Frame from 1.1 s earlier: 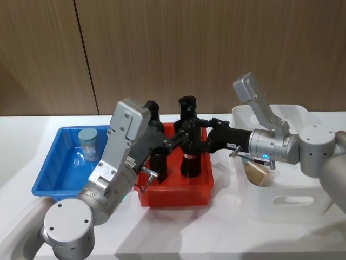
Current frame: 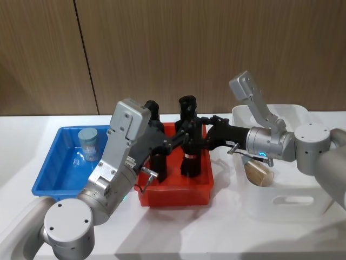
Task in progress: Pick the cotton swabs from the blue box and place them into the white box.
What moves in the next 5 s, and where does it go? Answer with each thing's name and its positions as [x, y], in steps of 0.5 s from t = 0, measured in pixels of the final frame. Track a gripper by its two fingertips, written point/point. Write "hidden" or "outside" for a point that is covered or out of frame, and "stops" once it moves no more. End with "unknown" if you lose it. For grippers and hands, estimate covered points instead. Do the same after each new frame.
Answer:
black garbage bag roll: [191, 147] [191, 147] [192, 145] [193, 138] [195, 132] [208, 119] [224, 105] [240, 91] [255, 96] [271, 107] [287, 118]
robot's right gripper: [185, 139]/[202, 120] [184, 139]/[202, 122] [185, 136]/[195, 125] [185, 133]/[194, 123] [190, 122]/[200, 112] [203, 104]/[214, 96] [220, 93]/[231, 85] [241, 80]/[252, 71] [267, 71]/[280, 62] [285, 87]/[298, 78] [291, 106]/[305, 97]

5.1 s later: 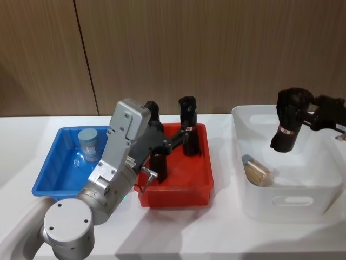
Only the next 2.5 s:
black garbage bag roll: [290, 120] [303, 150] [307, 174] [300, 180] [293, 182] [293, 181]
jar of swabs with blue lid: [257, 171] [257, 171] [256, 171] [256, 167] [256, 163] [256, 161]
robot's right gripper: [292, 109]/[305, 100] [286, 121]/[309, 106] [284, 124]/[308, 107] [284, 125]/[308, 108] [280, 127]/[306, 110] [275, 131]/[305, 114]

